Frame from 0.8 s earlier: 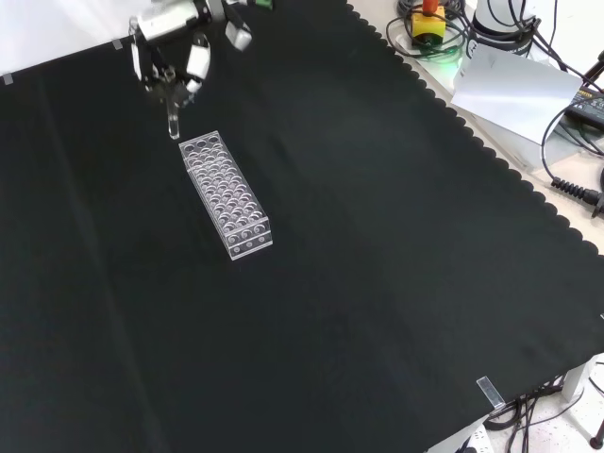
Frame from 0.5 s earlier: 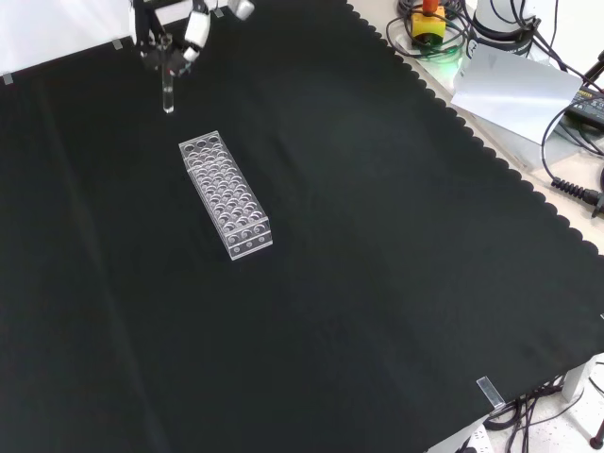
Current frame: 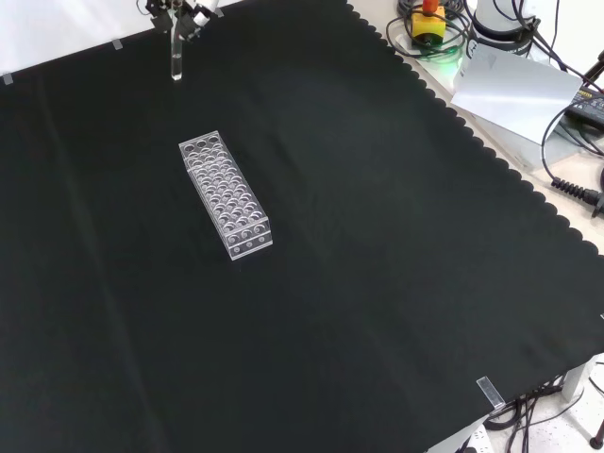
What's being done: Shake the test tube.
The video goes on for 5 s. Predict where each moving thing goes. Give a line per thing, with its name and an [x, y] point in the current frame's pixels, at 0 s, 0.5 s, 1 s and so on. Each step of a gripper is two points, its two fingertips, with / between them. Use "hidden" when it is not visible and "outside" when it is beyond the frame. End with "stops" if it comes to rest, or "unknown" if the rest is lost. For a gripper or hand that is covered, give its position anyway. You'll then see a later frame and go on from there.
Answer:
clear glass test tube: [176, 41] [176, 3] hidden hidden hidden [217, 96] [207, 64] [197, 31] [194, 9] [200, 12] [207, 55]
black and white robot gripper: [170, 32]/[184, 33] [169, 0]/[183, 0] outside outside outside [210, 88]/[225, 89] [200, 55]/[215, 55] [190, 22]/[205, 21] [186, 1]/[201, 1] [191, 8]/[206, 8] [199, 50]/[214, 50]

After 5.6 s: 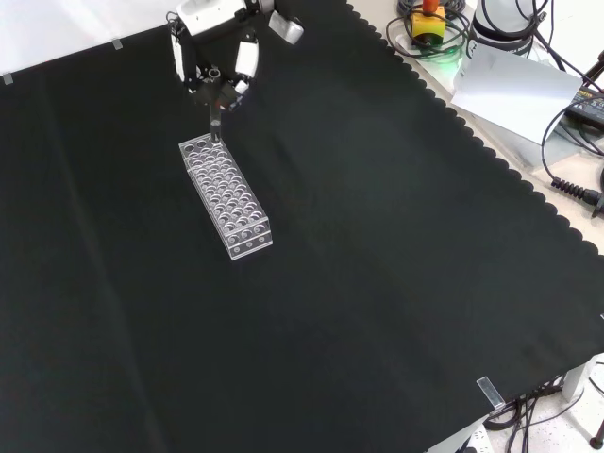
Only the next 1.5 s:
clear glass test tube: [215, 107] [201, 84] [197, 48] [194, 16]
black and white robot gripper: [208, 99]/[223, 99] [193, 75]/[209, 75] [188, 39]/[203, 37] [186, 6]/[201, 6]

